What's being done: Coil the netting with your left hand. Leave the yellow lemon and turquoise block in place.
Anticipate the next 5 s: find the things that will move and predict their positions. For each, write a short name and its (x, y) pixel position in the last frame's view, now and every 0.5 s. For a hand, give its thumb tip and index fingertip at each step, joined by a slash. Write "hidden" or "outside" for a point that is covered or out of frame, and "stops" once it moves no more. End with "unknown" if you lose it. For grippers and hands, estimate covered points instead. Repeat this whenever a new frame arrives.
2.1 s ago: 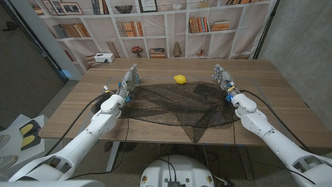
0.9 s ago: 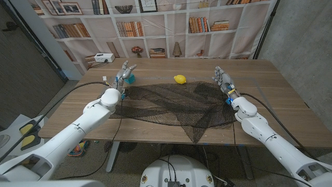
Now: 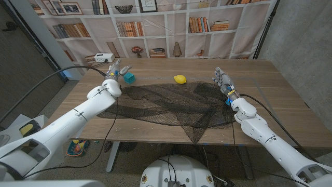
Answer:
turquoise block: (129, 78) (129, 78) (129, 78) (129, 78) (129, 78) hidden hidden hidden (131, 69) (138, 66) (146, 66)
left robot hand: (131, 66)/(120, 59) (132, 69)/(120, 62) (132, 70)/(121, 63) (136, 71)/(124, 65) (139, 74)/(127, 68) (137, 76)/(127, 70) (132, 78)/(126, 73) (130, 77)/(125, 71) (134, 71)/(130, 64) (142, 67)/(138, 61) (150, 67)/(148, 61)

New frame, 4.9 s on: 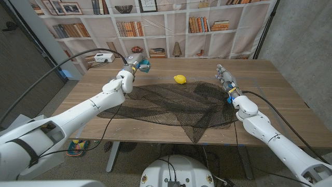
turquoise block: (144, 66) (152, 68) (159, 71) (165, 77) (169, 82) (172, 87) (173, 91) (173, 94) (175, 96) stops
left robot hand: (148, 67)/(146, 61) (157, 69)/(155, 62) (164, 73)/(161, 64) (170, 79)/(168, 69) (173, 84)/(173, 74) (174, 88)/(176, 78) (174, 92)/(177, 83) (174, 95)/(179, 86) (178, 98)/(182, 88) (178, 95)/(181, 83) (171, 87)/(173, 75)

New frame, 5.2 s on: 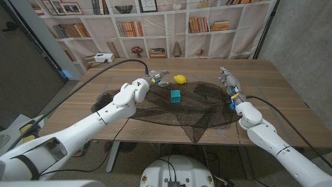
left robot hand: (169, 84)/(169, 72) (157, 81)/(151, 71) (145, 84)/(135, 77) (128, 90)/(117, 85) (116, 95)/(107, 91) (114, 97)/(109, 95) (114, 98)/(111, 97) (116, 98)/(114, 96) (124, 90)/(122, 88) (133, 81)/(132, 77) (144, 72)/(143, 68)

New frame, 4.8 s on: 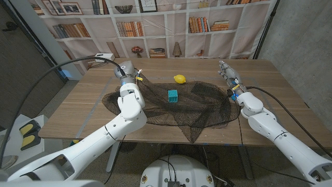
black mesh netting: (173, 104) (178, 104) (183, 103) (186, 104) (190, 104) (191, 106) stops
left robot hand: (139, 75)/(137, 71) (151, 68)/(151, 63) (164, 61)/(165, 56) (178, 60)/(179, 55) (189, 65)/(193, 60) (196, 76)/(202, 72) (202, 88)/(207, 84) (205, 96)/(211, 90) (207, 98)/(213, 86) (208, 92)/(213, 80) (213, 94)/(222, 82)
right robot hand: (218, 72)/(220, 61) (221, 73)/(223, 62) (223, 74)/(226, 64) (225, 76)/(228, 65) (226, 77)/(230, 66) (228, 77)/(231, 67) (229, 78)/(232, 68) (229, 78)/(233, 68) (230, 76)/(234, 65) (231, 72)/(235, 61) (234, 71)/(239, 60)

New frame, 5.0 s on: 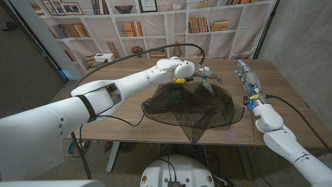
black mesh netting: (192, 108) (192, 108) (192, 107) (192, 106) (191, 106) (191, 105) (191, 104) (191, 103) (189, 103) (185, 101) (177, 101)
left robot hand: (213, 94)/(222, 82) (216, 96)/(227, 86) (215, 93)/(224, 86) (212, 91)/(219, 86) (208, 87)/(214, 83) (207, 83)/(212, 79) (209, 80)/(214, 75) (208, 78)/(213, 73) (199, 79)/(204, 73) (189, 76)/(193, 70) (178, 75)/(182, 69)
right robot hand: (234, 71)/(239, 60) (237, 72)/(242, 61) (238, 72)/(243, 61) (238, 71)/(242, 60) (236, 70)/(241, 59) (235, 69)/(239, 58) (234, 68)/(238, 57) (233, 67)/(236, 55) (232, 66)/(235, 55) (231, 65)/(234, 53) (231, 62)/(234, 51)

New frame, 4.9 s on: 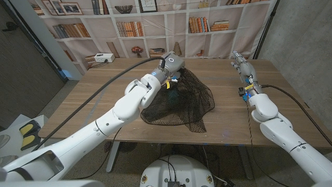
black mesh netting: (178, 100) (173, 103) (171, 105) (165, 107) stops
left robot hand: (179, 74)/(184, 68) (170, 78)/(174, 72) (164, 85)/(168, 78) (151, 92)/(149, 87) (147, 94)/(140, 89) (147, 92)/(138, 85) (148, 90)/(137, 82) (155, 85)/(146, 74) (170, 83)/(162, 65) (179, 86)/(171, 65) (181, 88)/(175, 68)
right robot hand: (231, 63)/(234, 51) (231, 60)/(234, 49) (232, 57)/(236, 46) (234, 54)/(238, 42) (235, 53)/(240, 40) (236, 52)/(241, 40) (238, 52)/(243, 39) (239, 52)/(244, 39) (241, 53)/(246, 40) stops

